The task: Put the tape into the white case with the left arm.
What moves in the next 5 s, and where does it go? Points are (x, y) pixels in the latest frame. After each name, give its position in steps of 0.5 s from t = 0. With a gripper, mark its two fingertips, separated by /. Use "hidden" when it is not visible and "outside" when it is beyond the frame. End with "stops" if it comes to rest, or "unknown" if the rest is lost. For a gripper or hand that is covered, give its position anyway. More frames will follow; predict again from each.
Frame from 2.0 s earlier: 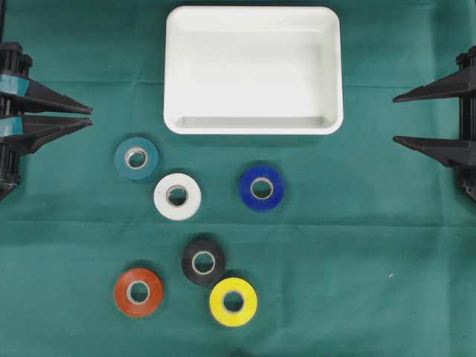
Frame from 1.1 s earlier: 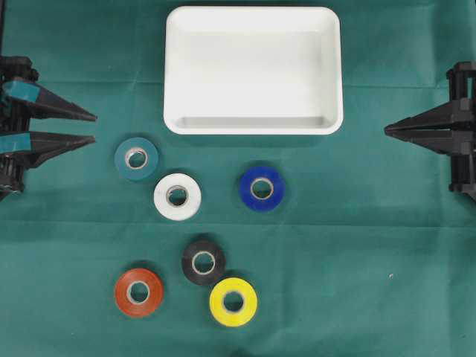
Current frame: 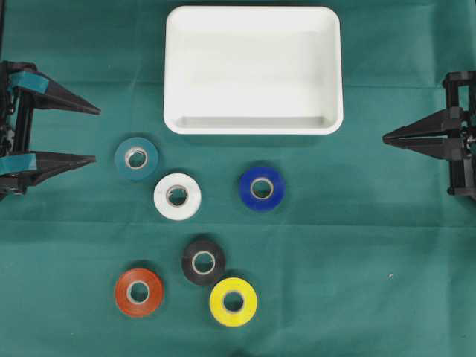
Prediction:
robot's left gripper: (95, 104)/(89, 166) (96, 107)/(90, 169) (118, 117)/(113, 175) (130, 124)/(126, 180) (132, 126)/(128, 181) (147, 165)/(135, 221) (146, 185)/(130, 238) (168, 197)/(153, 249) (209, 222)/(193, 273) (218, 236)/(202, 285) (216, 220)/(202, 268)
robot's right gripper: (392, 133)/(392, 133) (396, 144)/(396, 144) (398, 147)/(398, 147) stops

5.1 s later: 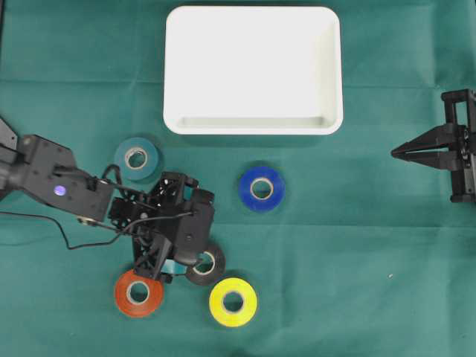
black tape roll: (204, 263) (202, 257) (197, 259) (194, 258) (207, 215) (231, 129) (250, 93) (251, 92) (249, 96) stops
robot's left gripper: (215, 220)/(202, 268) (216, 222)/(206, 260) (212, 235)/(209, 247) (202, 246)/(198, 258) (216, 195)/(214, 208) (236, 101)/(236, 113) (254, 69)/(256, 81) (254, 67)/(255, 80) (243, 55)/(249, 100) (210, 86)/(211, 136) (164, 108)/(163, 159)

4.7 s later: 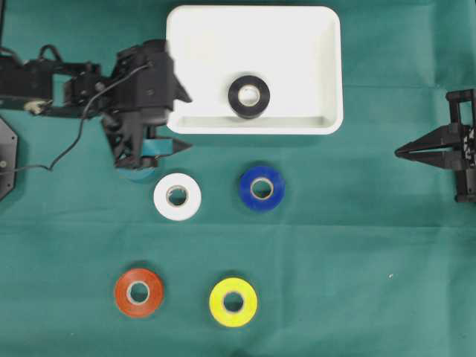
robot's left gripper: (193, 97)/(193, 147) (146, 110)/(144, 161) (120, 115)/(117, 167) (119, 116)/(116, 167) (130, 126)/(125, 177) (155, 134)/(149, 184) (201, 152)/(193, 200) (237, 170)/(229, 218) (257, 175)/(249, 222) (264, 179)/(256, 225) (269, 187)/(261, 231)

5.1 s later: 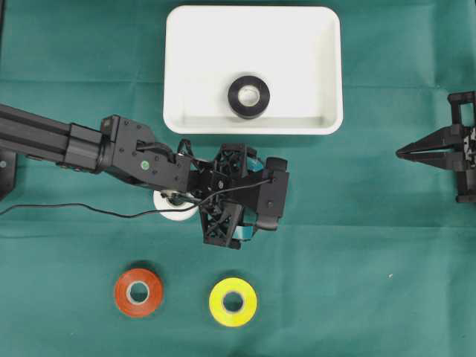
blue tape roll: hidden hidden hidden (263, 187) hidden hidden hidden hidden (301, 86) stops
robot's left gripper: (268, 188)/(260, 231) (270, 192)/(265, 222) (268, 200)/(266, 213) (266, 197)/(264, 211) (270, 166)/(267, 180) (299, 124)/(297, 138) (315, 108)/(313, 122) (315, 94)/(308, 138) (297, 107)/(289, 149) (252, 121)/(244, 165) (207, 126)/(200, 171)

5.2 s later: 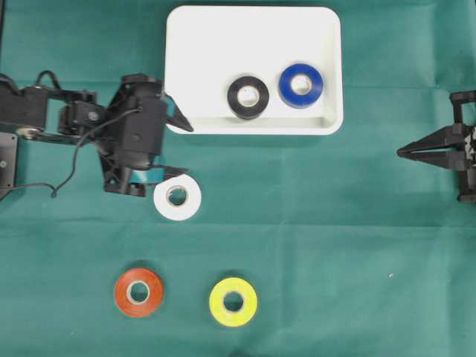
teal tape roll: hidden (136, 158) (136, 158) (136, 158) (136, 158) (136, 158) (136, 159) (138, 162) (140, 165) (150, 158) (171, 138)
robot's left gripper: (194, 127)/(187, 172) (173, 128)/(166, 173) (172, 139)/(163, 184) (143, 154)/(135, 196) (142, 159)/(134, 199) (147, 163)/(140, 202) (145, 158)/(139, 196) (143, 171)/(142, 182) (148, 173)/(146, 185) (141, 177)/(138, 190) (172, 156)/(170, 168)

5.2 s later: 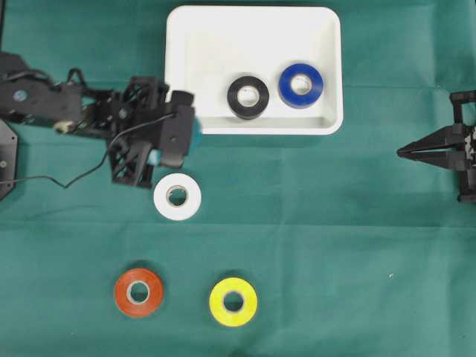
teal tape roll: (178, 132) hidden hidden hidden hidden (204, 91) stops
robot's left gripper: (184, 141)/(182, 153) (205, 95)/(203, 106) (211, 91)/(210, 103) (215, 74)/(211, 117) (203, 87)/(199, 128) (157, 108)/(154, 152) (123, 121)/(118, 165) (98, 125)/(92, 170) (98, 138)/(88, 182) (104, 177)/(87, 215) (102, 188)/(83, 224)

